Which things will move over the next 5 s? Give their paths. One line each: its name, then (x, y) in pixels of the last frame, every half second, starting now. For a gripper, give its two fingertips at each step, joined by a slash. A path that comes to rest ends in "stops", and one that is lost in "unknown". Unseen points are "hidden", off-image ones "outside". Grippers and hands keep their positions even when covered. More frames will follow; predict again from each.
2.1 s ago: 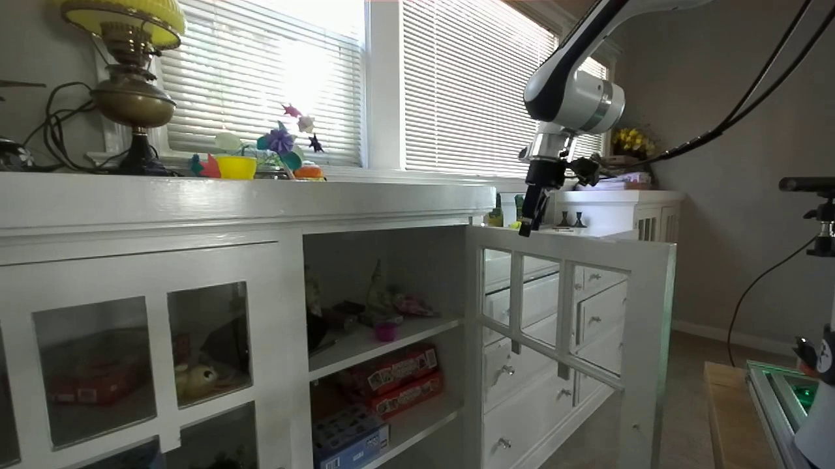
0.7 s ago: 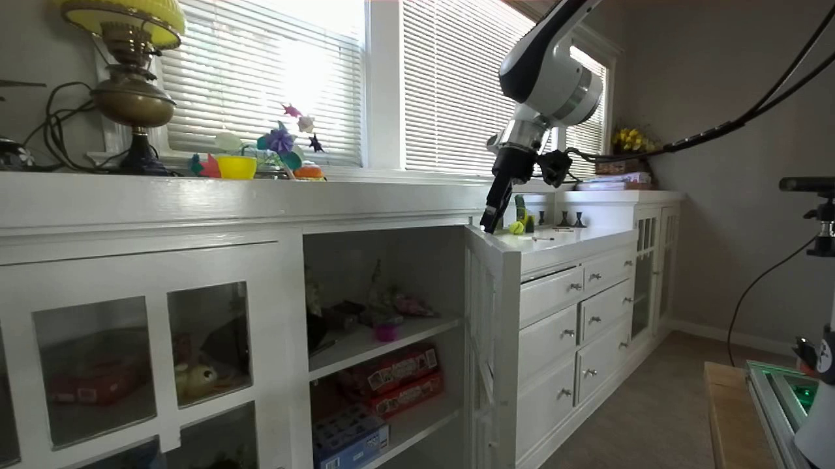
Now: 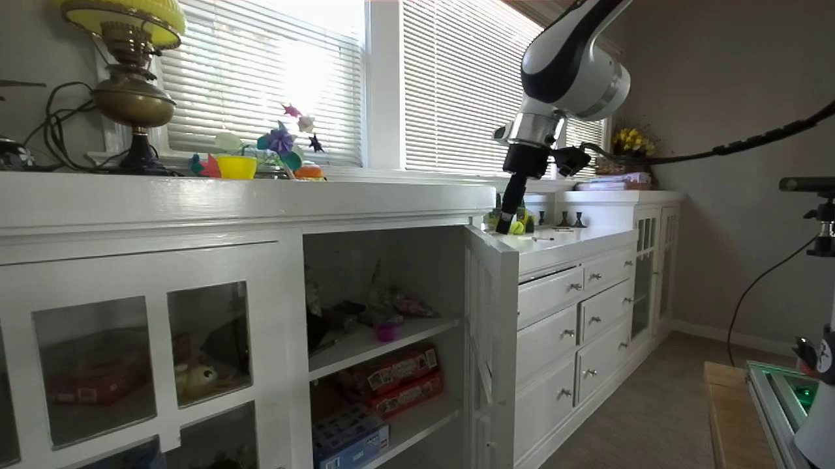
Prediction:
white glass-paned cabinet door: (489, 383) (489, 383) (489, 383) (489, 383) (485, 383) (481, 383) (471, 382) (456, 381) (443, 380) stops
gripper: (505, 231)/(503, 233) (521, 232)/(523, 237) (507, 238)/(509, 241) (507, 241)/(507, 241) (512, 244)/(512, 244) (507, 259)/(507, 259) (481, 262)/(481, 262) (457, 260)/(457, 260) (439, 260)/(439, 261) (437, 254)/(437, 255) (436, 248)/(436, 248)

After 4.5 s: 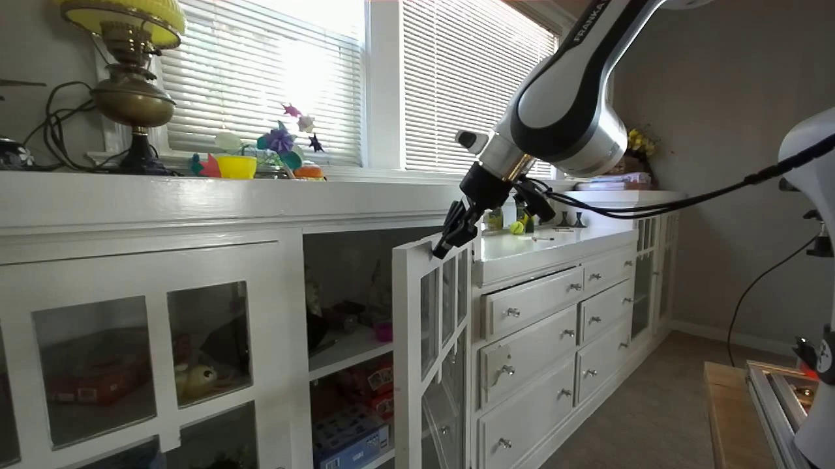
white glass-paned cabinet door: (438, 379) (437, 379) (436, 379) (434, 379) (431, 378) (429, 378) (426, 377) (421, 376) (414, 374) (405, 371) (401, 369)
gripper: (437, 255)/(437, 255) (436, 247)/(436, 248) (444, 254)/(444, 254) (431, 257)/(431, 257) (416, 260)/(416, 261) (423, 252)/(423, 253) (428, 280)/(428, 280) (415, 286)/(415, 287) (398, 272)/(398, 273) (394, 276)/(394, 277) (385, 275)/(385, 275)

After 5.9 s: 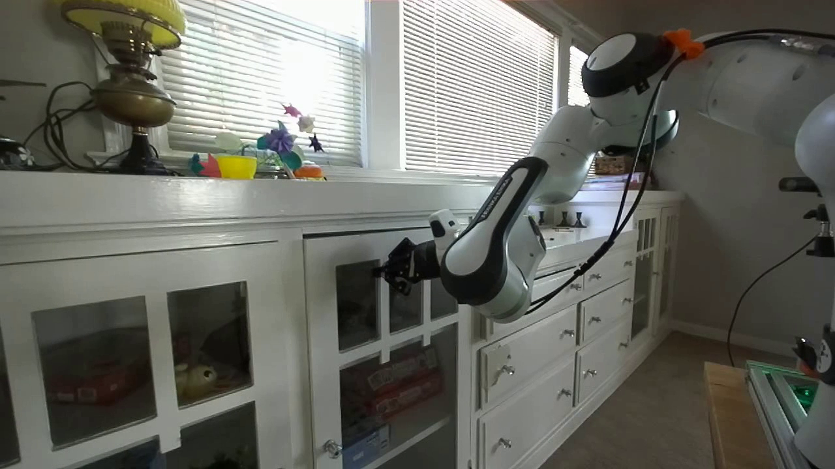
white glass-paned cabinet door: (394, 366) (393, 366) (400, 368) (423, 377) (428, 377) stops
gripper: (375, 273)/(375, 273) (373, 272)/(373, 273) (383, 276)/(383, 276) (438, 282)/(438, 283) (481, 299)/(481, 299) (464, 275)/(464, 276) (441, 251)/(441, 251) (428, 226)/(428, 227) (459, 253)/(459, 253) (439, 233)/(439, 234) (438, 245)/(438, 245)

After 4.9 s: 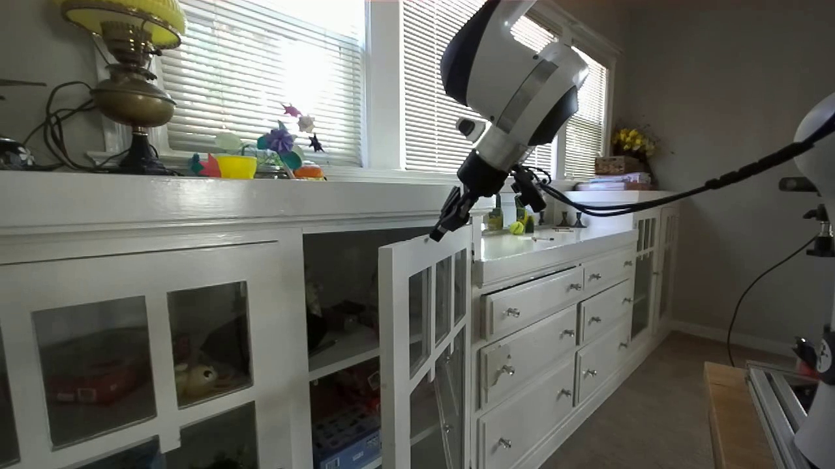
gripper: (435, 237)/(435, 237) (435, 243)/(435, 243) (434, 238)/(434, 239) (442, 238)/(442, 239) (455, 248)/(455, 248) (463, 277)/(463, 277) (447, 265)/(447, 265) (431, 240)/(431, 241) stops

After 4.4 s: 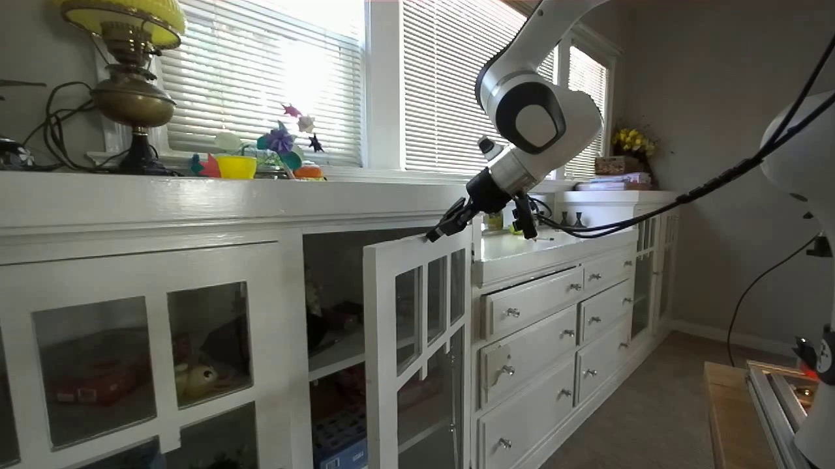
white glass-paned cabinet door: (424, 377) (422, 376) (420, 375) (417, 374) (414, 373) (409, 372) (397, 368) stops
gripper: (431, 238)/(431, 238) (431, 238)/(431, 238) (429, 244)/(429, 244) (423, 250)/(422, 250) (419, 259)/(419, 260) (407, 273)/(407, 273) (394, 262)/(394, 262) (392, 263)/(392, 263) (390, 307)/(390, 307) (422, 324)/(422, 324) (467, 362)/(467, 362)

